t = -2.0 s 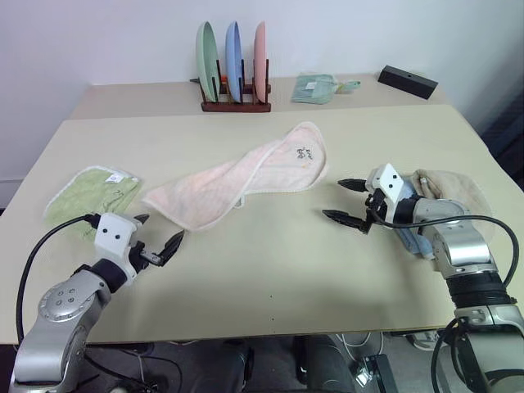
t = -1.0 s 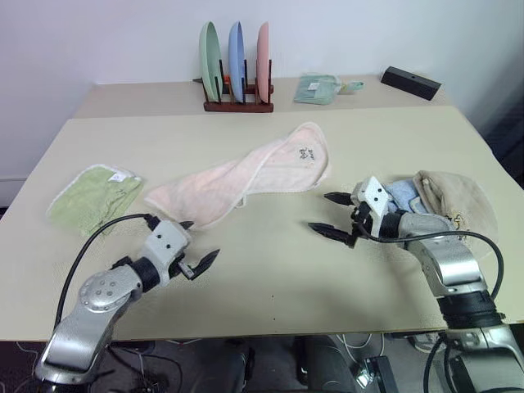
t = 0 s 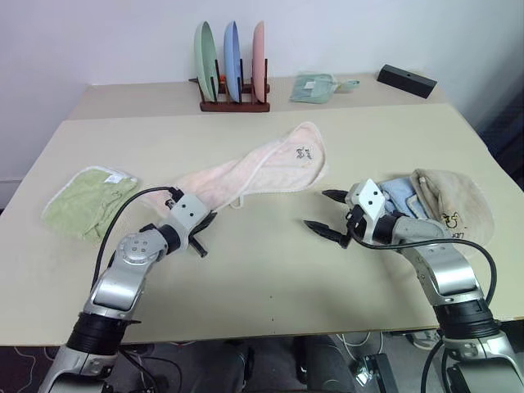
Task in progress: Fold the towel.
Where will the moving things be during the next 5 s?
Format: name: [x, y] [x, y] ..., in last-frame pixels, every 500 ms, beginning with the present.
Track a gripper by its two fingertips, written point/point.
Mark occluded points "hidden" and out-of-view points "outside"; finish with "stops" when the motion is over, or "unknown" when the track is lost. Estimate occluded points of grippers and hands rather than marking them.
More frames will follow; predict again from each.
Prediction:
pink towel: [243, 178] [229, 199] [220, 211] [221, 207] [221, 205] [221, 205] [221, 180] [226, 103] [241, 200] [242, 219] [237, 212]
left gripper: [211, 209]/[217, 212] [186, 234]/[191, 237] [165, 242]/[170, 245] [158, 229]/[163, 231] [154, 221]/[158, 222] [154, 220]/[158, 221] [140, 183]/[145, 184] [96, 61]/[103, 63] [135, 221]/[141, 224] [144, 240]/[150, 244] [144, 211]/[148, 214]
right gripper: [321, 192]/[303, 221] [318, 168]/[304, 200] [314, 154]/[304, 189] [311, 142]/[302, 180] [314, 131]/[305, 172] [303, 136]/[300, 170] [311, 123]/[314, 131] [353, 50]/[355, 61] [358, 196]/[358, 204] [351, 212]/[350, 219] [329, 183]/[330, 189]

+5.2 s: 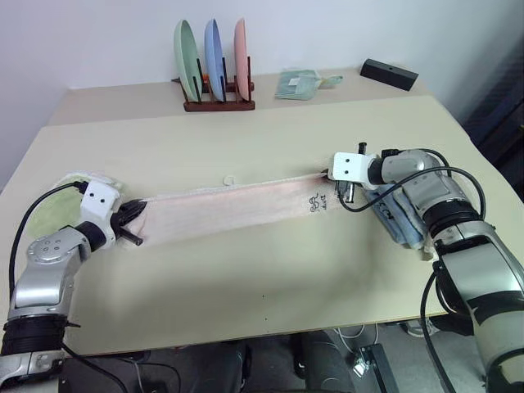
pink towel: [236, 209] [234, 206] [234, 206] [234, 204] [234, 202] [232, 203] [263, 200] [259, 202] [245, 205] stops
left gripper: [143, 200]/[147, 202] [132, 188]/[149, 193] [109, 187]/[144, 196] [109, 179]/[148, 189] [140, 170]/[177, 186] [197, 201]/[224, 226] [209, 217]/[234, 244] [211, 220]/[235, 247] [209, 225]/[235, 250] [197, 232]/[224, 248] [178, 238]/[206, 239]
right gripper: [321, 171]/[322, 177] [334, 161]/[332, 178] [355, 155]/[345, 189] [344, 188]/[342, 209] [318, 207]/[335, 214] [327, 196]/[334, 207] [357, 182]/[362, 190] [309, 191]/[314, 196] [275, 195]/[267, 209] [279, 186]/[264, 208] [277, 180]/[266, 202]

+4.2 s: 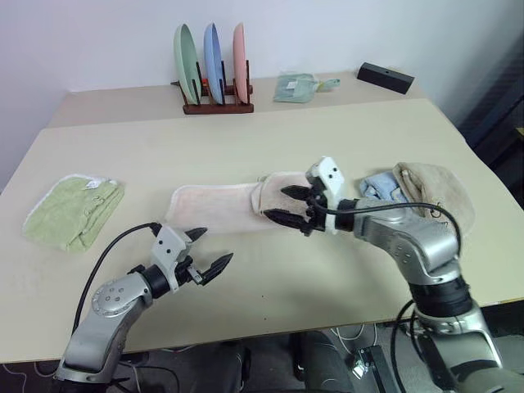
pink towel: [244, 205] [244, 205] [244, 205] [244, 205] [237, 203] [218, 202] [227, 205] [232, 205] [232, 205] [226, 209] [224, 210]
left gripper: [208, 228]/[234, 253] [189, 235]/[216, 244] [170, 241]/[199, 235] [167, 229]/[184, 216] [159, 206]/[164, 198] [159, 173]/[163, 170] [237, 199]/[244, 201] [236, 200]/[254, 211] [198, 185]/[207, 188] [199, 205]/[204, 206] [165, 204]/[178, 205]
right gripper: [280, 190]/[263, 212] [278, 183]/[265, 206] [277, 177]/[267, 200] [275, 181]/[267, 205] [275, 189]/[268, 214] [279, 195]/[272, 219] [284, 199]/[277, 223] [289, 199]/[283, 223] [269, 179]/[268, 187] [243, 205]/[243, 209] [261, 184]/[249, 214]

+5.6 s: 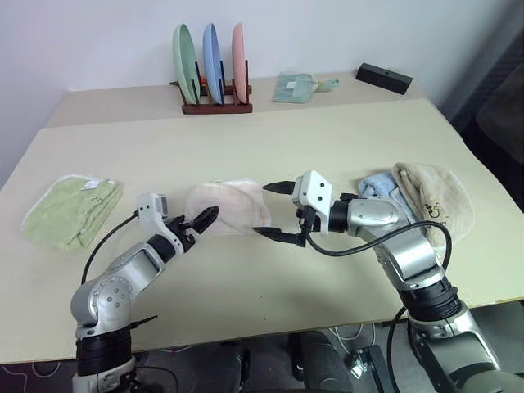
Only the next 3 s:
pink towel: [228, 208] [237, 205] [84, 139] [56, 203] [52, 208] [55, 207] [47, 214]
left gripper: [203, 221]/[219, 206] [220, 212]/[225, 207] [75, 147]/[74, 141] [62, 219]/[56, 214] [55, 225]/[43, 215] [36, 211]/[39, 203] [161, 190]/[195, 204]
right gripper: [262, 188]/[251, 228] [267, 192]/[256, 233] [267, 189]/[256, 229] [265, 193]/[255, 234] [265, 191]/[257, 231] [285, 185]/[273, 221] [326, 189]/[306, 216]

